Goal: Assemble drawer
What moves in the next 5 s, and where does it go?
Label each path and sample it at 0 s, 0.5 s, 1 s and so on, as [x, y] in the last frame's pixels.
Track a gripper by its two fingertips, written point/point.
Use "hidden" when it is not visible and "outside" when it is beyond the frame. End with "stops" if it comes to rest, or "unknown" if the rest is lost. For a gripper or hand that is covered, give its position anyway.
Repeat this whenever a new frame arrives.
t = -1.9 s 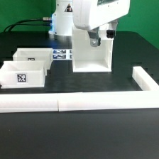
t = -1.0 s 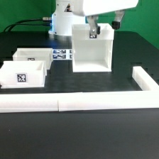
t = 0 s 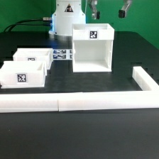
white drawer housing: [93, 47] [93, 47] [93, 47] [93, 47] [93, 47] [95, 48] [96, 49] [99, 59] [99, 60] [99, 61] [103, 61]
gripper: [99, 18]/[121, 17] [99, 19]/[121, 18] [100, 23]/[121, 21] [101, 32]/[122, 30] [107, 32]/[115, 31] [110, 31]/[111, 31] [110, 32]/[111, 32] [116, 39]/[117, 39] [118, 43]/[120, 43] [123, 43]/[124, 43] [128, 44]/[129, 44]

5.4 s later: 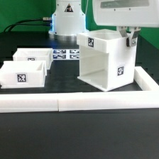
white drawer housing: [108, 59] [112, 58] [117, 61] [121, 65] [124, 67] [126, 69] stops
gripper: [129, 45]/[130, 45] [129, 46]/[130, 46] [135, 49]/[136, 49] [141, 53]/[142, 53] [142, 54]/[143, 54] [146, 57]/[146, 57] [143, 55]/[151, 59] [140, 52]/[157, 59] [140, 35]/outside [128, 31]/[158, 31] [123, 34]/[156, 31]

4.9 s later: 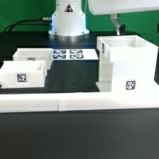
gripper: [126, 33]/[158, 31] [87, 27]/[117, 23] [83, 28]/[113, 24] [50, 32]/[78, 30] [40, 47]/[68, 46] [32, 51]/[59, 49] [27, 62]/[53, 60] [28, 66]/[53, 64] [29, 74]/[54, 72] [33, 76]/[56, 74] [42, 75]/[47, 75]

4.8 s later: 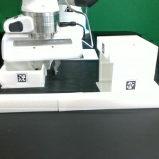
white drawer with knob: [23, 74] [25, 74] [36, 72] [42, 71] [46, 74] [49, 75] [57, 76] [64, 78] [66, 78] [70, 78] [74, 80]
gripper: [38, 75]/[51, 74] [44, 75]/[45, 75] [56, 72]/[57, 71] [59, 72]/[61, 71] [60, 72]/[61, 72] [59, 73]/[60, 72] [57, 72]/[58, 72] [58, 73]/[58, 73] [60, 75]/[60, 74] [63, 76]/[63, 75] [66, 76]/[66, 76]

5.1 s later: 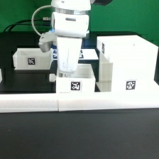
white drawer with knob: [75, 80] [81, 80] [82, 81] [81, 82] [83, 81] [85, 81] [80, 81] [74, 82] stops
gripper: [66, 76]/[66, 76] [70, 77]/[70, 76] [73, 78]/[73, 77] [70, 78]/[70, 77] [76, 78]/[76, 77] [77, 77]/[77, 76] [68, 77]/[68, 76] [67, 79]/[67, 74] [71, 78]/[71, 67] [66, 72]/[66, 60] [55, 68]/[57, 56]

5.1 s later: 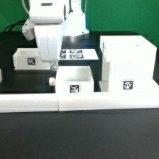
white drawer with knob: [74, 83] [74, 83] [74, 83] [74, 83] [74, 83] [74, 82] [73, 80] [69, 75] [67, 74] [66, 75] [66, 76]
gripper: [55, 68]/[57, 56] [62, 61]/[62, 51] [61, 65]/[61, 54] [65, 72]/[64, 61] [66, 81]/[65, 69] [65, 79]/[65, 72] [65, 76]/[65, 75] [61, 66]/[61, 65] [60, 71]/[60, 70] [60, 72]/[60, 72] [60, 73]/[60, 72]

